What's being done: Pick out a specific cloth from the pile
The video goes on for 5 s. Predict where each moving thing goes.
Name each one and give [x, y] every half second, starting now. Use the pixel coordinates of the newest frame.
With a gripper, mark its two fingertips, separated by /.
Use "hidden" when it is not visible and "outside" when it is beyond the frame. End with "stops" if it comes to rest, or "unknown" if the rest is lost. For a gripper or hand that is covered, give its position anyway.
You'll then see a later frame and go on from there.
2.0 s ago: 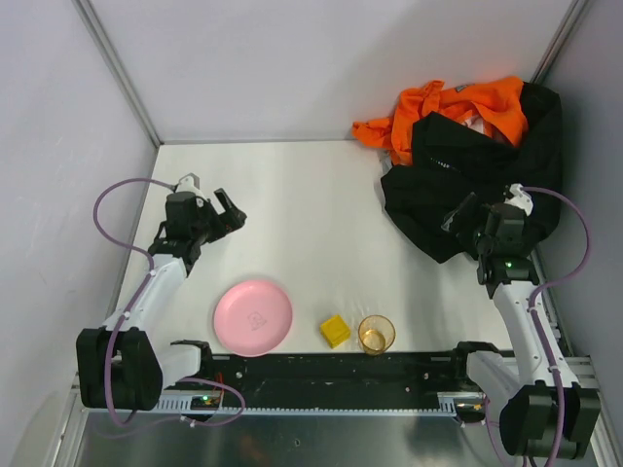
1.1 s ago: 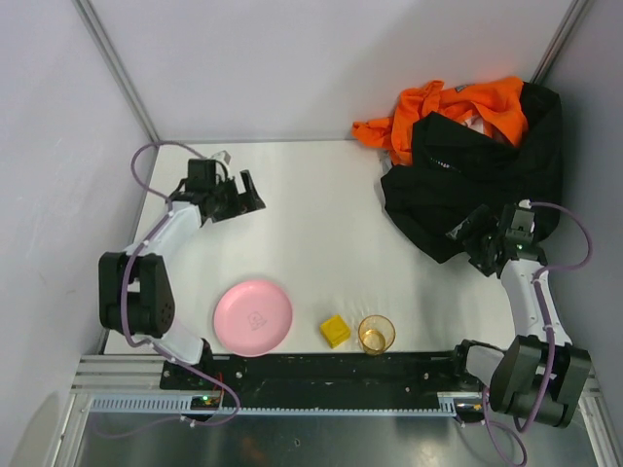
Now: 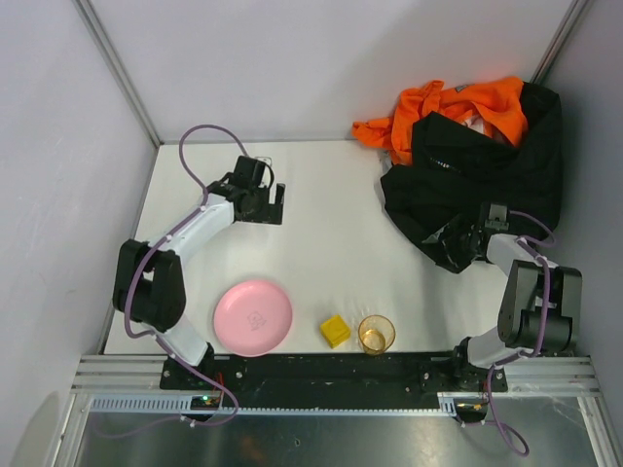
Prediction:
black cloth: [482, 178] [484, 175] [501, 153] [480, 184] [474, 197] [478, 197] [486, 195] [489, 196] [495, 193] [496, 183] [492, 190]
left gripper: [281, 185]/[280, 223] [286, 167]/[288, 206] [291, 156]/[300, 196] [293, 151]/[305, 192] [296, 147]/[309, 188] [297, 148]/[311, 188] [296, 150]/[311, 190] [294, 153]/[310, 194] [293, 150]/[310, 191] [290, 147]/[309, 187] [289, 143]/[309, 184]
right gripper: [455, 219]/[425, 241] [443, 222]/[435, 227] [562, 105]/[563, 111] [528, 152]/[533, 160] [510, 143]/[499, 167] [467, 137]/[451, 169] [397, 162]/[393, 194] [396, 176]/[396, 200] [450, 175]/[455, 181] [543, 133]/[545, 140] [531, 127]/[519, 151]

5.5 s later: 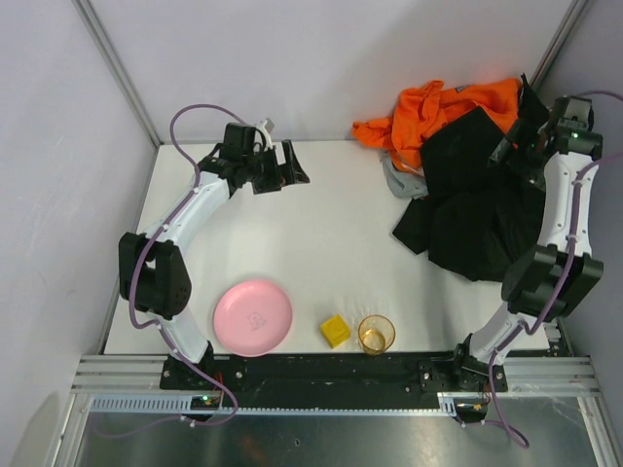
black cloth: [489, 198] [489, 198] [490, 199] [492, 201] [495, 203] [495, 209] stops
orange cloth: [441, 117] [441, 117] [441, 117] [442, 117] [444, 118] [449, 122] stops
grey cloth: [417, 178] [417, 178] [417, 179] [417, 177] [427, 173] [456, 167] [473, 164] stops
left gripper: [287, 140]/[309, 181] [286, 139]/[309, 179] [286, 142]/[310, 183] [287, 145]/[312, 186] [298, 145]/[322, 186] [329, 140]/[352, 180] [359, 143]/[383, 179] [377, 157]/[403, 187] [385, 168]/[413, 187] [404, 182]/[416, 188] [408, 185]/[413, 188]
right gripper: [518, 121]/[492, 161] [462, 91]/[446, 133] [404, 133]/[400, 170] [412, 159]/[413, 177] [441, 167]/[445, 172] [489, 155]/[493, 160] [518, 147]/[522, 152] [521, 145]/[524, 150] stops

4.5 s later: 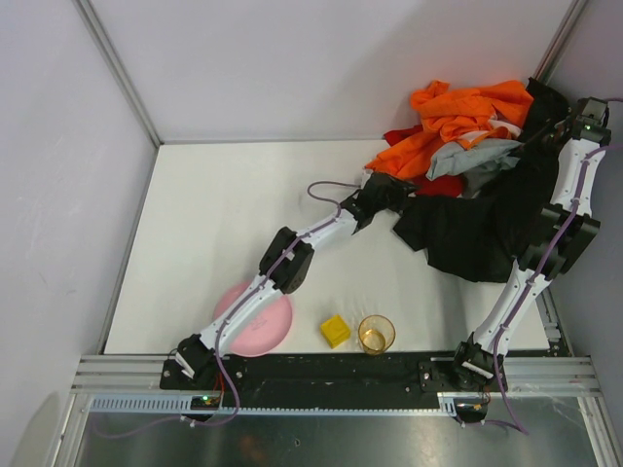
orange cloth: [451, 125] [451, 125] [451, 125] [450, 125] [449, 125] [447, 125] [447, 125] [441, 128] [433, 131] stops
grey cloth: [473, 164] [473, 164] [473, 164] [473, 164] [473, 164] [473, 165] [472, 165] [464, 171] [454, 178] stops
pale pink cloth: [489, 132] [489, 132] [489, 132] [489, 132] [488, 133] [486, 134] [486, 134] [480, 137] [472, 140] stops
left gripper: [404, 182]/[416, 188] [409, 185]/[414, 188] [398, 177]/[397, 189] [407, 178]/[419, 186] [413, 186]/[419, 190] [403, 190]/[406, 193] [387, 190]/[388, 193] [364, 169]/[373, 184] [333, 140]/[352, 172] [316, 133]/[339, 170] [299, 128]/[323, 166]
right gripper: [522, 144]/[526, 149] [523, 145]/[527, 150] [523, 145]/[527, 150] [523, 145]/[527, 150] [523, 146]/[527, 151] [522, 146]/[526, 151] [522, 147]/[526, 152] [513, 140]/[511, 157] [502, 131]/[491, 164] [425, 128]/[417, 169] [369, 156]/[365, 195]

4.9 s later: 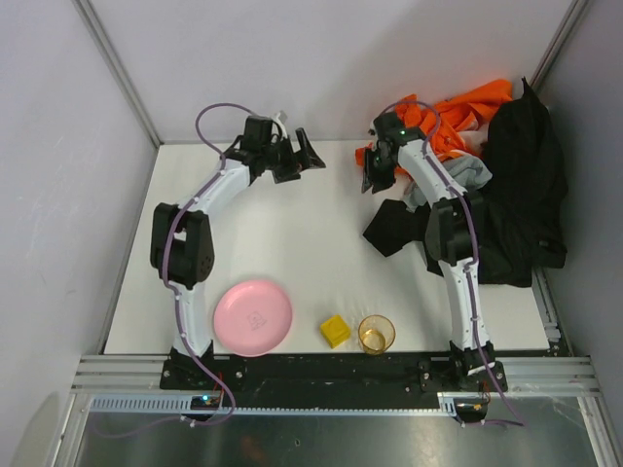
black cloth: [490, 207] [492, 207] [508, 202] [508, 201] [505, 201] [502, 201] [500, 200] [498, 204] [501, 211] [500, 214] [494, 216]
grey cloth: [451, 180] [451, 180] [438, 192] [441, 187] [445, 182] [441, 180] [436, 185] [424, 202] [441, 197] [459, 186] [465, 182]
left gripper: [300, 128]/[324, 166] [290, 126]/[317, 163] [296, 124]/[324, 161] [318, 132]/[345, 170] [333, 138]/[359, 176] [337, 138]/[363, 176] [337, 142]/[362, 179] [337, 137]/[362, 174] [358, 136]/[384, 173] [376, 162]/[403, 190] [393, 178]/[407, 193]
right gripper: [369, 152]/[364, 192] [370, 189]/[373, 227] [432, 227]/[438, 233] [443, 187]/[437, 210] [451, 149]/[437, 181] [450, 144]/[439, 169] [442, 154]/[436, 172] [426, 176]/[422, 191] [449, 190]/[447, 199] [476, 177]/[478, 183] [485, 172]/[488, 178]

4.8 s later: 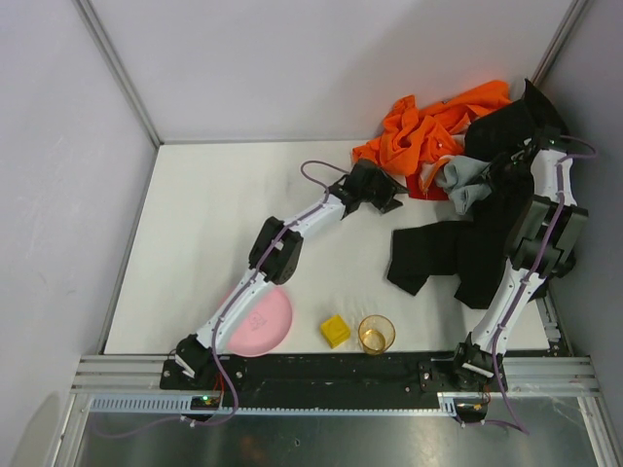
red cloth: [425, 176] [425, 176] [425, 176] [425, 176] [424, 176] [416, 177] [416, 178] [416, 178] [416, 178] [416, 177] [409, 172]
left gripper: [387, 175]/[408, 192] [406, 184]/[405, 195] [409, 186]/[407, 196] [410, 190]/[409, 197] [407, 193]/[406, 197] [391, 193]/[390, 197] [363, 186]/[379, 205] [358, 173]/[383, 197] [376, 164]/[401, 187] [398, 180]/[408, 191] [391, 181]/[391, 185]
right gripper: [484, 172]/[487, 178] [489, 172]/[492, 178] [491, 172]/[494, 178] [491, 172]/[494, 178] [491, 172]/[494, 178] [488, 171]/[489, 180] [490, 157]/[467, 179] [492, 150]/[458, 178] [492, 150]/[458, 178] [492, 150]/[458, 178] [496, 143]/[460, 172]

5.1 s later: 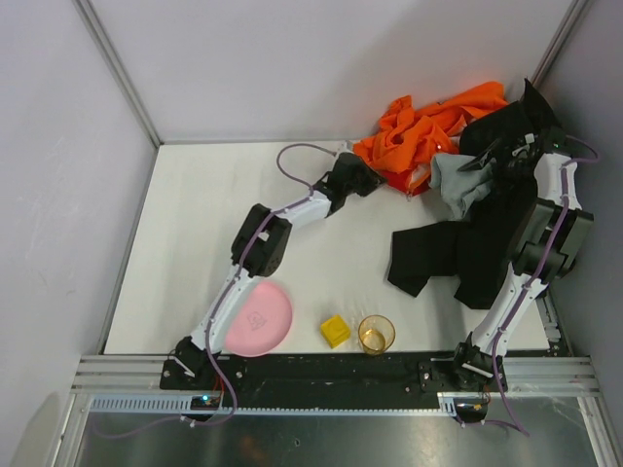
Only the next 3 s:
orange cloth: [423, 132] [419, 137] [408, 152] [396, 157] stops
grey cloth: [461, 183] [458, 189] [448, 206] [436, 207] stops
red cloth: [406, 170] [377, 164] [330, 167] [280, 167] [258, 186] [236, 204] [231, 214]
pale pink cloth: [458, 137] [451, 144] [438, 159] [434, 161] stops
left gripper: [385, 178]/[385, 182] [365, 153]/[365, 157] [337, 103]/[338, 108] [287, 68]/[288, 73] [261, 103]/[262, 107] [235, 137]/[235, 142] [221, 155]/[236, 173]
right gripper: [497, 141]/[460, 169] [507, 134]/[464, 161] [505, 132]/[462, 159] [476, 123]/[437, 154] [471, 132]/[440, 167] [466, 141]/[442, 180] [463, 146]/[445, 188]

